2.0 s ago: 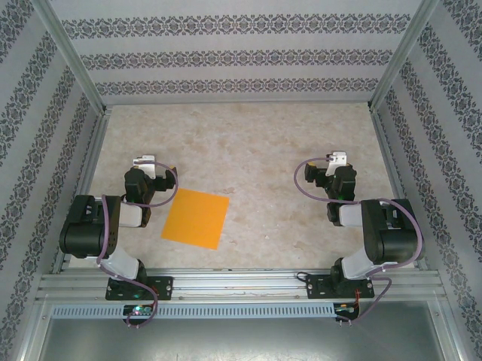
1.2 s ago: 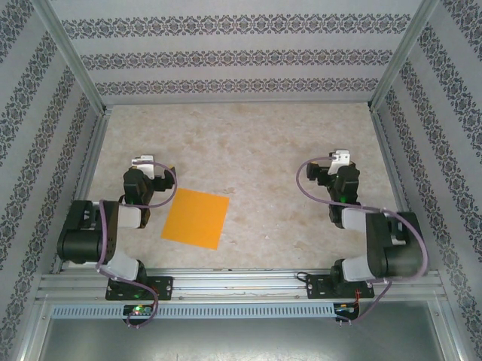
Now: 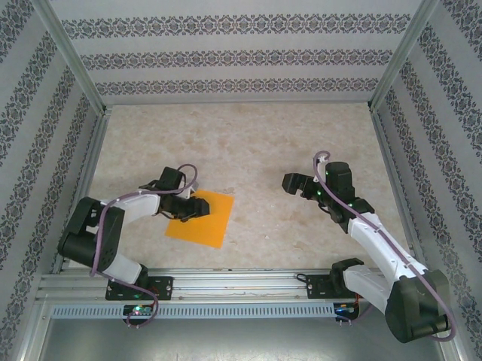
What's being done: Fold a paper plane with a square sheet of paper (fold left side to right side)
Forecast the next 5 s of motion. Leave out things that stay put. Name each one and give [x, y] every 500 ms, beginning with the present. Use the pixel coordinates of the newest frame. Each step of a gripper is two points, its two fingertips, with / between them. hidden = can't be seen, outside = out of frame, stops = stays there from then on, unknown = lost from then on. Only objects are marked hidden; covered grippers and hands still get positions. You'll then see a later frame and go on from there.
orange paper sheet: [200, 218] [231, 203] [239, 199] [239, 198] [240, 197] [240, 196] [241, 192] [253, 175] [249, 173] [243, 174] [238, 191]
robot's left gripper: [200, 217]/[209, 214] [231, 203]/[238, 200] [232, 192]/[241, 187] [221, 206]/[227, 203] [223, 205]/[229, 203] [224, 204]/[230, 202] [213, 197]/[225, 193] [199, 180]/[212, 182] [212, 172]/[218, 183] [219, 174]/[219, 175] [220, 187]/[220, 187]
robot's right gripper: [285, 179]/[306, 183] [289, 179]/[311, 184] [269, 176]/[292, 177] [245, 180]/[267, 176] [243, 185]/[264, 181] [241, 192]/[256, 190] [245, 189]/[251, 189] [256, 170]/[259, 170] [250, 175]/[250, 174] [246, 171]/[248, 168] [264, 167]/[277, 165]

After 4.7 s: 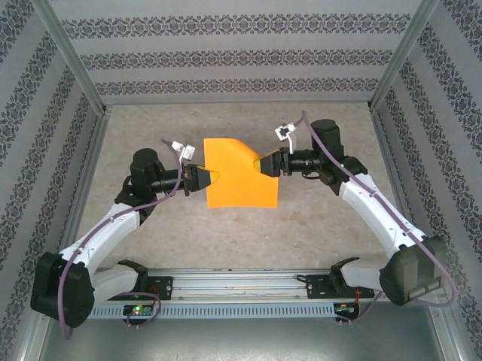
orange paper sheet: [240, 174] [236, 202] [233, 204] [237, 203] [242, 201] stops
robot's left gripper: [219, 175]/[219, 175] [217, 202]/[217, 202] [214, 204]/[216, 203] [214, 204]/[220, 201] [230, 192]/[239, 189] [235, 197]/[240, 195] [237, 198]/[238, 198] [236, 199]/[238, 198] [222, 190]/[234, 189] [231, 194]/[242, 193] [233, 196]/[242, 195]
robot's right gripper: [254, 164]/[260, 160] [268, 173]/[279, 174] [258, 198]/[258, 198] [257, 202]/[258, 203] [256, 202]/[257, 202] [255, 202]/[256, 202] [251, 190]/[259, 192] [245, 197]/[247, 197] [251, 193]/[251, 193] [254, 196]/[254, 196] [253, 196]/[257, 197]

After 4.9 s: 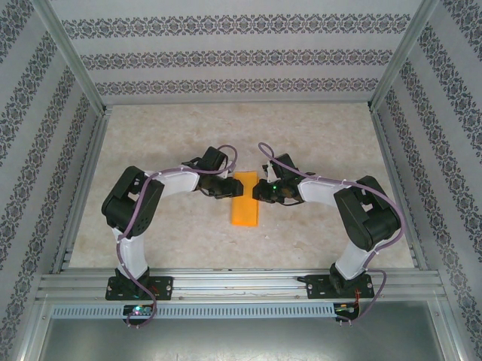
robot's right gripper: [254, 196]/[256, 196] [266, 188]/[276, 191] [276, 191]/[286, 195] [276, 192]/[286, 195] [275, 193]/[285, 196] [270, 196]/[279, 198] [260, 198]/[267, 200] [256, 197]/[261, 199] [256, 196]/[260, 198] [254, 200]/[254, 200] [254, 202]/[254, 202]

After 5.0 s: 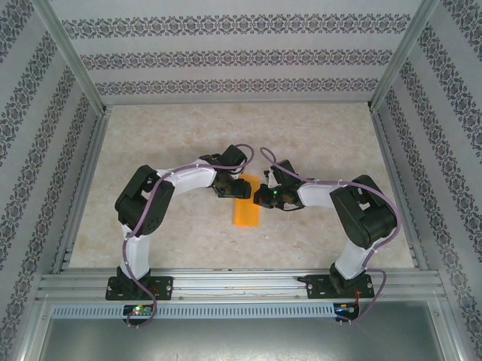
robot's left gripper: [232, 196]/[246, 197] [230, 192]/[240, 193] [243, 203]/[247, 203] [235, 206]/[237, 206] [227, 203]/[229, 203] [242, 203]/[243, 203] [241, 204]/[242, 203] [241, 204]/[242, 204] [241, 204]/[242, 204] [235, 213]/[236, 212] [229, 225]/[231, 225]
robot's right gripper: [254, 202]/[254, 202] [254, 202]/[254, 202] [254, 202]/[254, 202] [254, 202]/[254, 202] [254, 202]/[254, 202] [254, 202]/[254, 202] [253, 202]/[254, 202] [244, 187]/[244, 187] stops

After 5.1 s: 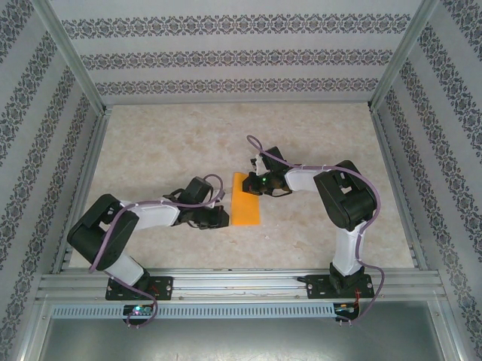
robot's left gripper: [228, 224]/[230, 224] [238, 215]/[239, 215] [232, 222]/[233, 222] [229, 212]/[230, 212] [236, 209]/[237, 209] [237, 210]/[238, 209] [240, 211]/[240, 211] [244, 206]/[245, 206] [247, 201]/[248, 200] [245, 199]/[246, 199] [241, 191]/[242, 191]
robot's right gripper: [244, 190]/[244, 190] [244, 190]/[244, 190] [244, 190]/[244, 190] [244, 190]/[244, 190] [244, 190]/[244, 190] [247, 189]/[248, 190] [250, 212]/[250, 212] [253, 217]/[253, 217] stops

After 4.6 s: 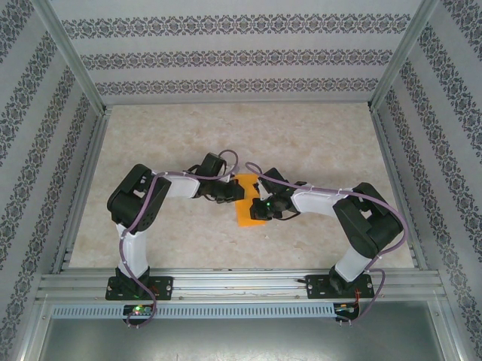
robot's left gripper: [244, 198]/[244, 197] [241, 190]/[242, 190] [241, 188]/[242, 188] [242, 184]/[243, 184] [241, 173]/[242, 173] [236, 163]/[237, 163] [234, 180]/[234, 180] [244, 201]/[244, 201] [243, 202]/[244, 202] [236, 193]/[237, 193] [241, 201]/[242, 201]

